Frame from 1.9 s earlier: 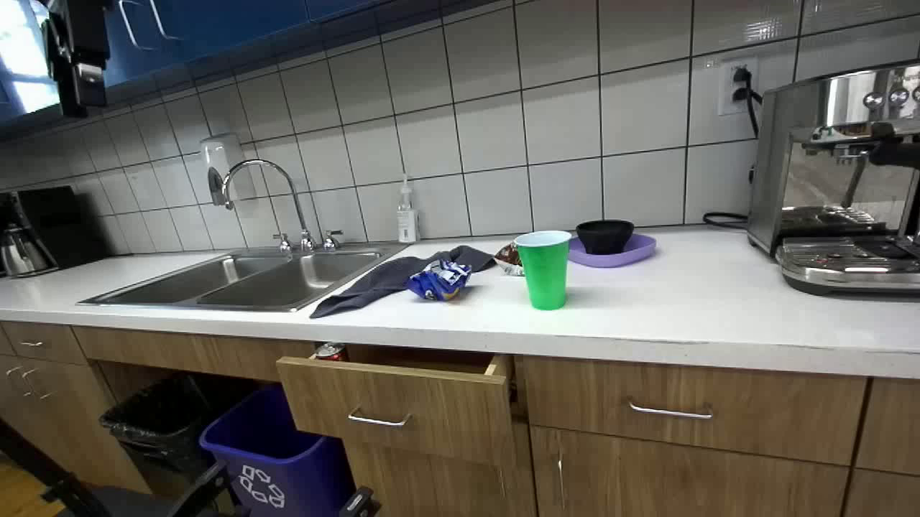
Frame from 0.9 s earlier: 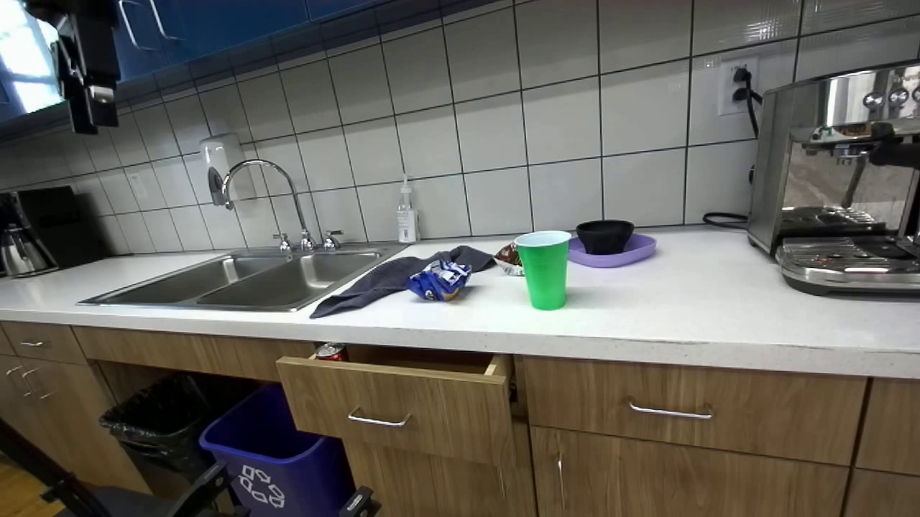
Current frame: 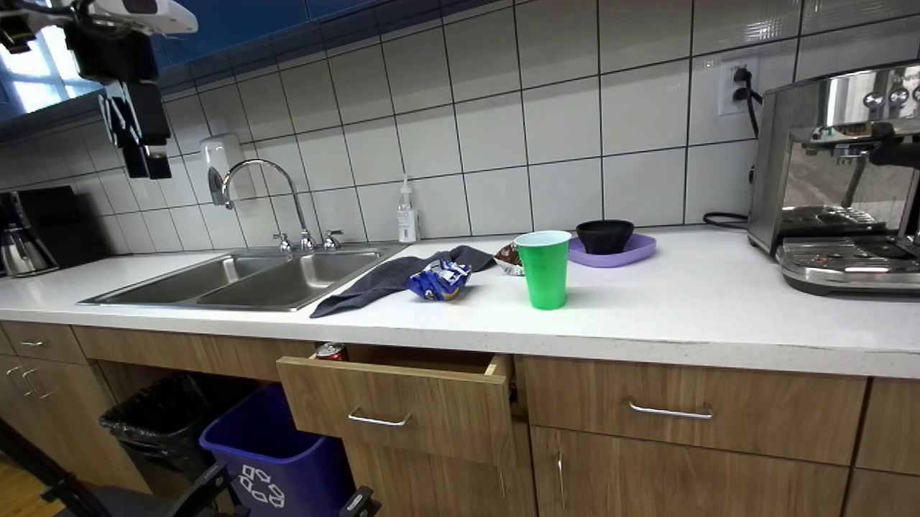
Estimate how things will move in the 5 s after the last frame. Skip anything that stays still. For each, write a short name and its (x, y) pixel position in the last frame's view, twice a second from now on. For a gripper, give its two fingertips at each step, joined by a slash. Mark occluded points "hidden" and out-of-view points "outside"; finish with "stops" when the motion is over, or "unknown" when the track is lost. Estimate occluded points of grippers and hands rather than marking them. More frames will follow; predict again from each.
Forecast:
gripper: (166, 177)/(143, 176) (187, 187)/(162, 189) (222, 187)/(190, 191) (259, 193)/(216, 199) (288, 206)/(242, 215) (308, 226)/(263, 233) (335, 248)/(291, 253) (354, 276)/(310, 278) (362, 304)/(316, 305) (370, 325)/(324, 325) (385, 338)/(340, 336)

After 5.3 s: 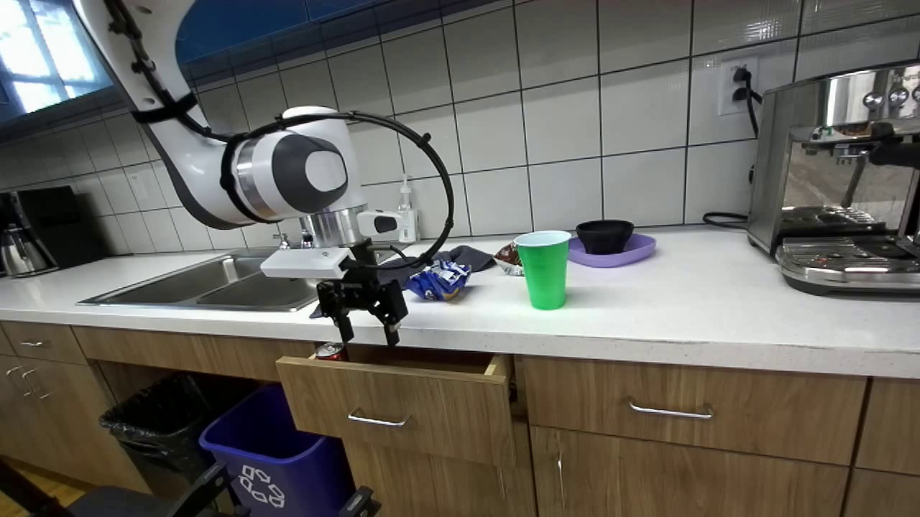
wooden drawer with metal handle: (397, 401) (397, 401) (397, 401) (397, 401) (397, 401) (392, 406) (385, 412) (374, 423) (363, 432) stops
red soda can: (335, 366) (335, 366) (335, 366) (335, 366) (335, 366) (327, 373) (317, 380) (300, 395) (283, 409) (275, 416) (275, 416)
gripper: (392, 343)/(348, 341) (405, 351)/(362, 348) (413, 360)/(370, 357) (419, 365)/(377, 361) (419, 371)/(378, 367) (417, 372)/(375, 368) (406, 386)/(363, 381) (391, 406)/(348, 399) (368, 430)/(326, 421) (352, 431)/(314, 420) (343, 391)/(310, 382)

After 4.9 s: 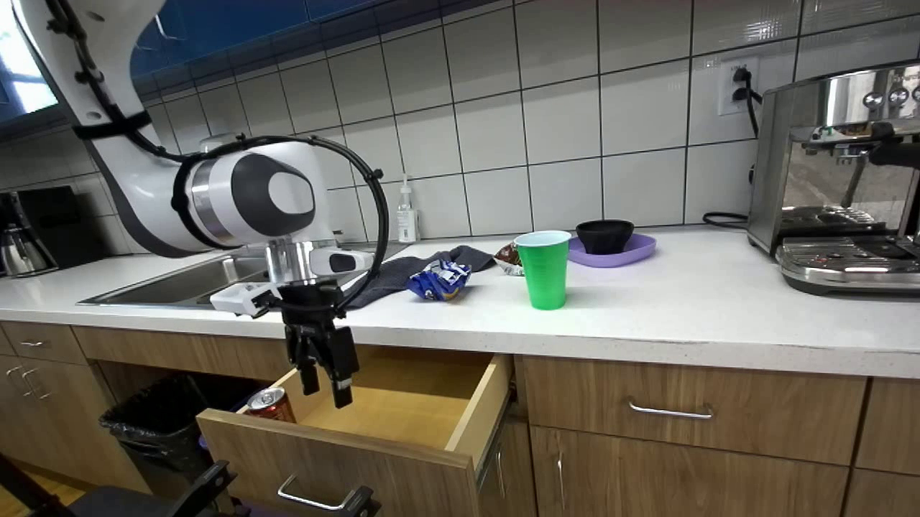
gripper: (345, 405)/(311, 395) (338, 354)/(307, 348) (361, 301)/(331, 298) (391, 263)/(359, 262) (409, 255)/(378, 254) (424, 254)/(394, 254) (435, 261)/(406, 259) (440, 268)/(413, 265) (441, 269)/(415, 266) (433, 273)/(423, 271) (428, 272)/(428, 272)

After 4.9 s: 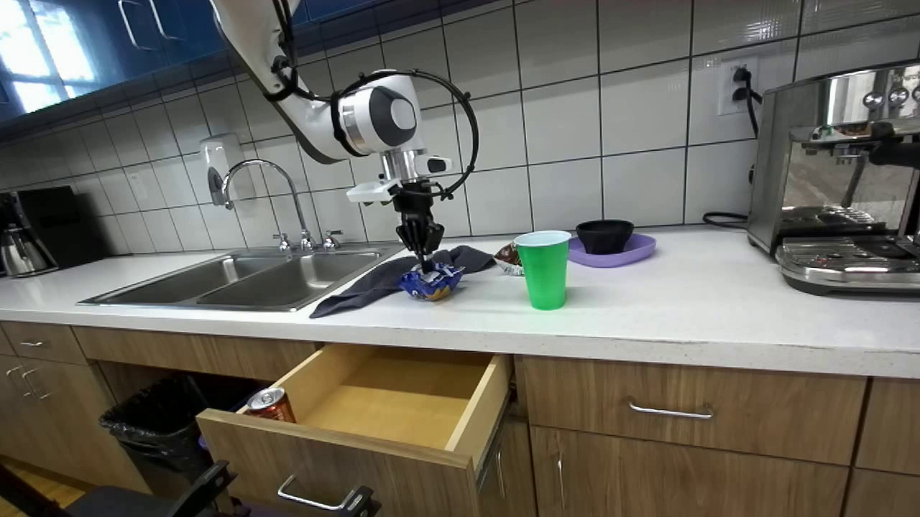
blue snack bag: (431, 281) (431, 277) (423, 269) (402, 271) (373, 286) (346, 318) (336, 347) (340, 365) (351, 385) (363, 399) (376, 412)
gripper: (428, 272)/(428, 272) (427, 267)/(427, 267) (418, 258)/(418, 258) (398, 258)/(398, 258) (370, 271)/(370, 270) (343, 303)/(343, 303) (332, 332)/(332, 332) (337, 350)/(336, 349) (348, 369)/(348, 369) (356, 385)/(356, 385) (362, 387)/(362, 387)

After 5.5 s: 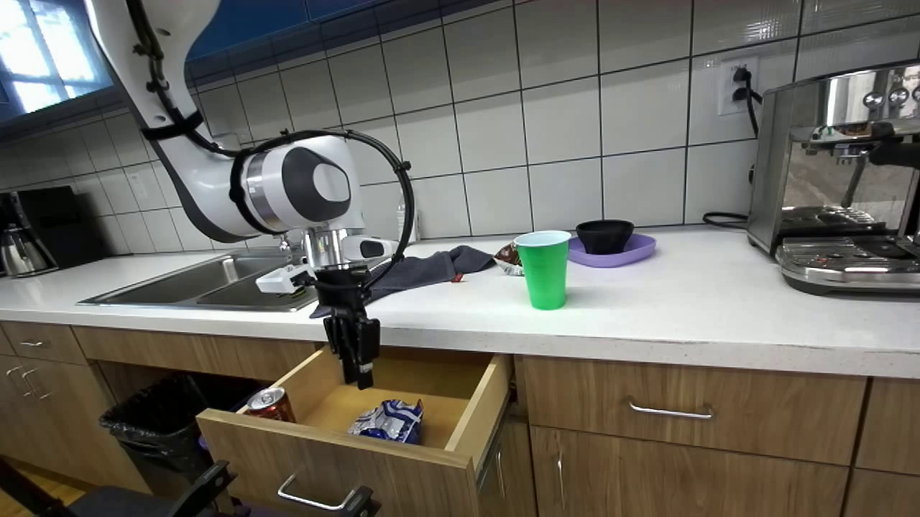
gripper: (366, 387)/(353, 383) (373, 356)/(344, 349) (372, 321)/(344, 316) (387, 288)/(359, 284) (407, 255)/(379, 252) (409, 249)/(383, 245) (411, 250)/(384, 246) (424, 249)/(399, 243) (449, 239)/(425, 232) (466, 236)/(448, 225) (483, 239)/(470, 226)

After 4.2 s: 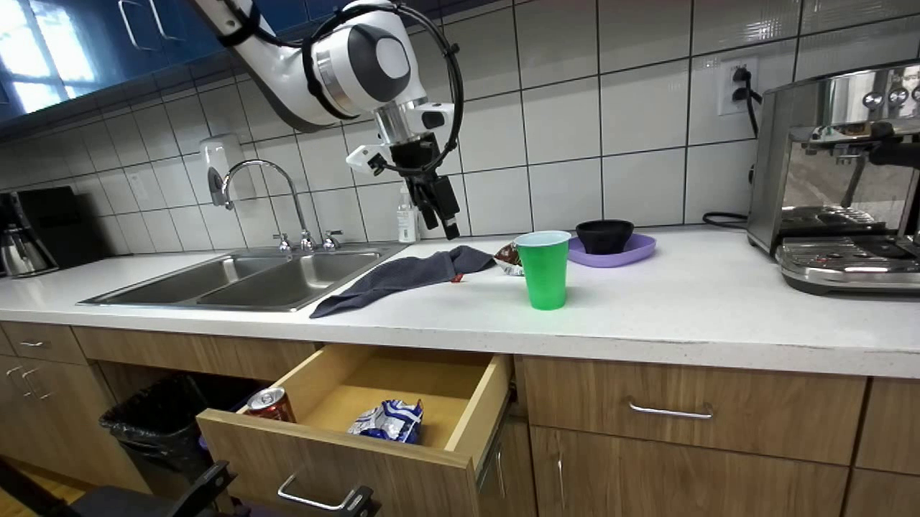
gripper: (455, 237)/(434, 229) (473, 235)/(457, 224) (491, 239)/(479, 226) (506, 241)/(498, 226) (512, 245)/(507, 228) (518, 248)/(514, 231) (520, 251)/(517, 235) (521, 252)/(518, 237) (523, 254)/(520, 239) (524, 254)/(523, 248) (523, 251)/(523, 251)

